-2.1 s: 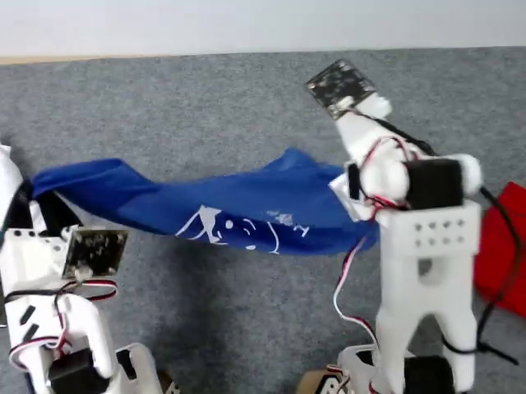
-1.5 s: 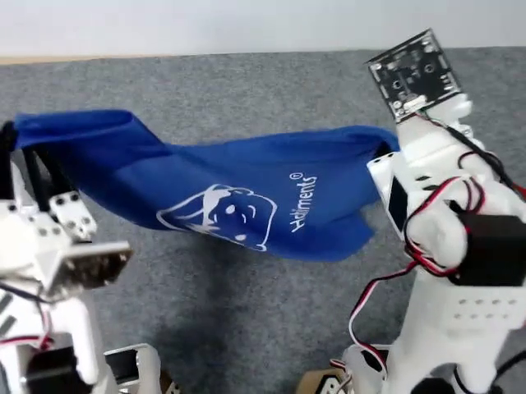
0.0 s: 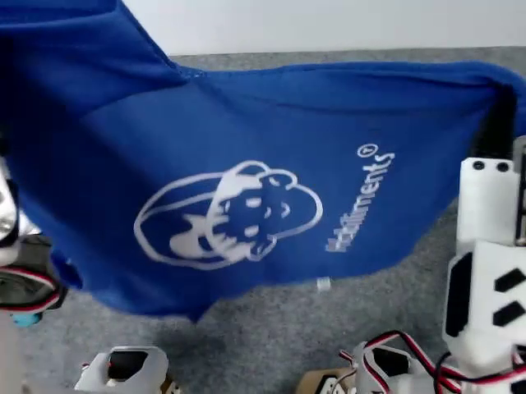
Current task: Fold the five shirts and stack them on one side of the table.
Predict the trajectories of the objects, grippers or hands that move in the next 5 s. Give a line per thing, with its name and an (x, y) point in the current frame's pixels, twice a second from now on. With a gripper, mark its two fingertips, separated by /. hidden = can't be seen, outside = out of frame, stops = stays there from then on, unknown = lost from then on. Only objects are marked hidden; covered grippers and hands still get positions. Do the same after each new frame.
blue printed T-shirt: (228, 160) (230, 148) (228, 196) (229, 235) (260, 216) (263, 209) (267, 190) (268, 182) (264, 206) (263, 226) (264, 232)
left gripper: (0, 29)/(4, 31) (0, 37)/(4, 39) outside (26, 125)/(33, 129) (133, 94)/(140, 97) (151, 76)/(158, 80) (167, 52)/(174, 55) (170, 65)/(177, 68) (163, 120)/(169, 124) (157, 171)/(162, 176) (154, 206)/(158, 212)
right gripper: (503, 87)/(516, 87) (499, 93)/(514, 92) (483, 160)/(508, 153) (453, 155)/(474, 150) (405, 143)/(414, 140) (399, 131)/(407, 129) (400, 104)/(408, 102) (399, 103)/(407, 100) (393, 147)/(400, 143) (392, 187)/(399, 182) (397, 203)/(403, 199)

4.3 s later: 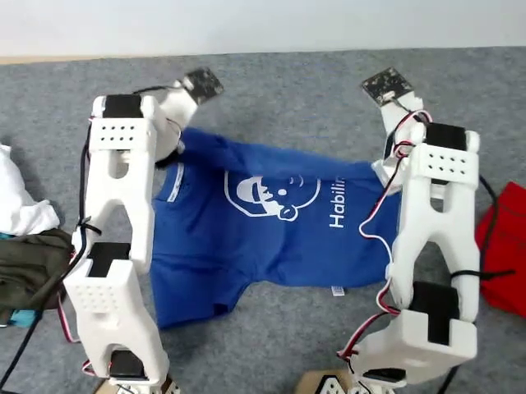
blue printed T-shirt: (263, 224) (264, 230) (264, 235) (265, 240) stops
left gripper: (158, 158)/(164, 162) (155, 192)/(159, 198) (153, 227)/(155, 233) (150, 261)/(151, 269) (151, 264)/(150, 282) (151, 267)/(148, 294) (150, 248)/(154, 273) (149, 223)/(162, 243) (149, 205)/(169, 219) (155, 204)/(166, 210) (158, 205)/(166, 209)
right gripper: (390, 180)/(397, 176) (395, 197)/(401, 193) (399, 214)/(405, 210) (404, 231)/(409, 227) (404, 231)/(409, 227) (404, 231)/(409, 227) (401, 234)/(410, 228) (398, 237)/(410, 229) (398, 237)/(418, 223) (400, 213)/(421, 203) (392, 200)/(412, 193)

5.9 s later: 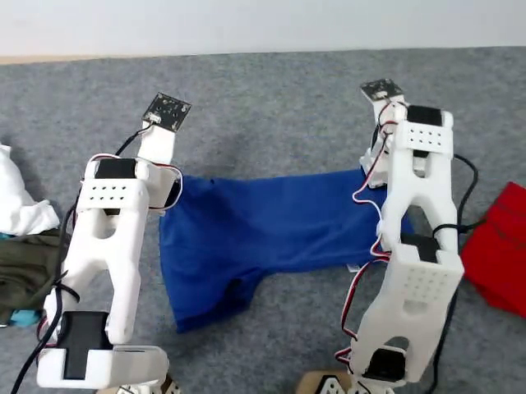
blue printed T-shirt: (273, 233) (274, 232) (275, 231) (275, 231) (275, 231) (275, 231) (275, 231) (275, 230) (281, 225) (285, 221) (286, 220)
left gripper: (162, 205)/(168, 209) (175, 232)/(183, 245) (181, 264)/(192, 283) (183, 292)/(193, 312) (189, 302)/(198, 325) (194, 306)/(203, 330) (195, 309)/(203, 328) (193, 312)/(196, 320) (196, 274)/(200, 280) (199, 244)/(203, 250) (201, 224)/(205, 230)
right gripper: (375, 185)/(390, 181) (399, 203)/(415, 198) (421, 233)/(438, 227) (428, 267)/(446, 261) (422, 275)/(440, 270) stops

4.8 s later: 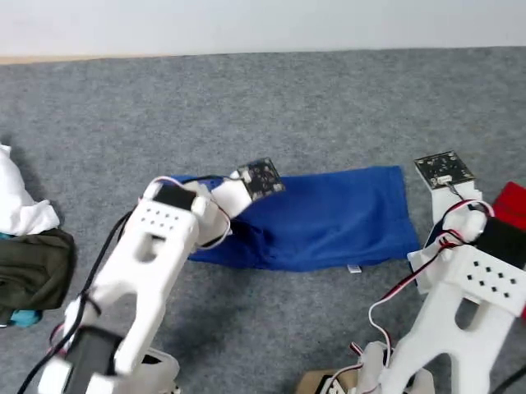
left gripper: (201, 228)/(205, 235) (201, 218)/(205, 224) (199, 214)/(207, 225) (197, 210)/(209, 225) (184, 206)/(199, 223) (152, 204)/(174, 215) (121, 202)/(148, 207) (106, 205)/(135, 206) (104, 207)/(133, 207) (100, 207)/(130, 208) (72, 213)/(101, 210)
right gripper: (422, 275)/(440, 270) (417, 282)/(435, 277) (417, 282)/(435, 277) (417, 282)/(435, 277) (403, 279)/(419, 274) (366, 270)/(381, 264) (329, 261)/(342, 255) (295, 258)/(305, 253) (279, 260)/(288, 255) (267, 249)/(276, 244) (241, 252)/(250, 247)

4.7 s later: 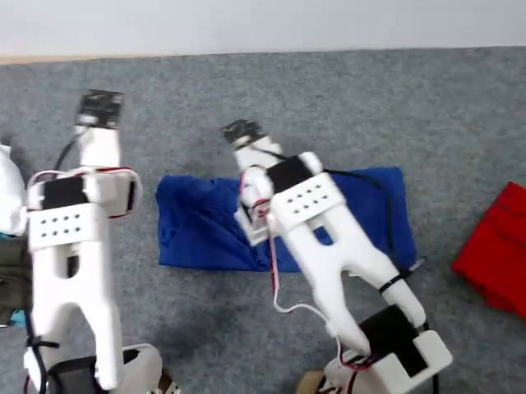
left gripper: (98, 208)/(127, 209) (54, 216)/(83, 210) (52, 217)/(80, 211) (51, 218)/(79, 211) (52, 219)/(80, 212) (53, 220)/(81, 214) (75, 215)/(104, 213) (112, 207)/(141, 211) (126, 202)/(152, 206) (136, 197)/(156, 200) (145, 193)/(161, 195)
right gripper: (261, 242)/(270, 237) (228, 259)/(237, 254) (238, 248)/(247, 243) (241, 244)/(250, 239) (231, 223)/(240, 218) (211, 216)/(220, 210) (219, 206)/(228, 201) (247, 182)/(256, 178) (276, 182)/(286, 178) (306, 187)/(316, 185) (335, 193)/(345, 191)

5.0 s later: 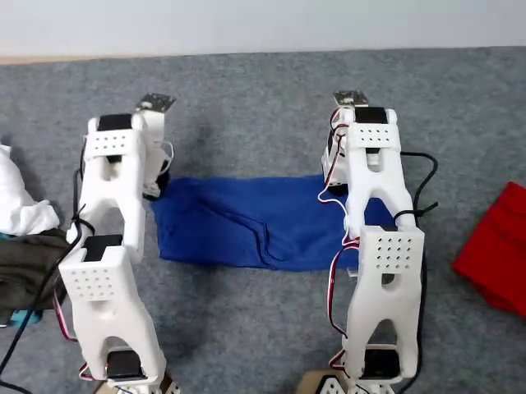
blue printed T-shirt: (285, 222) (286, 222) (286, 222) (289, 221) (289, 221) (289, 221) (289, 221) (289, 221) (288, 220) (286, 219) (271, 220)
left gripper: (145, 193)/(161, 195) (154, 183)/(168, 185) (154, 184)/(168, 185) (140, 182)/(153, 184) (92, 153)/(111, 156) (44, 170)/(65, 169) (33, 202)/(53, 199) (39, 222)/(60, 220) stops
right gripper: (335, 193)/(345, 191) (320, 180)/(332, 178) (330, 190)/(342, 189) (334, 191)/(345, 189) (310, 173)/(326, 170) (332, 176)/(355, 174) (366, 201)/(391, 202) (383, 224)/(406, 226) (380, 227)/(395, 229) (379, 218)/(386, 218) (346, 206)/(353, 205)

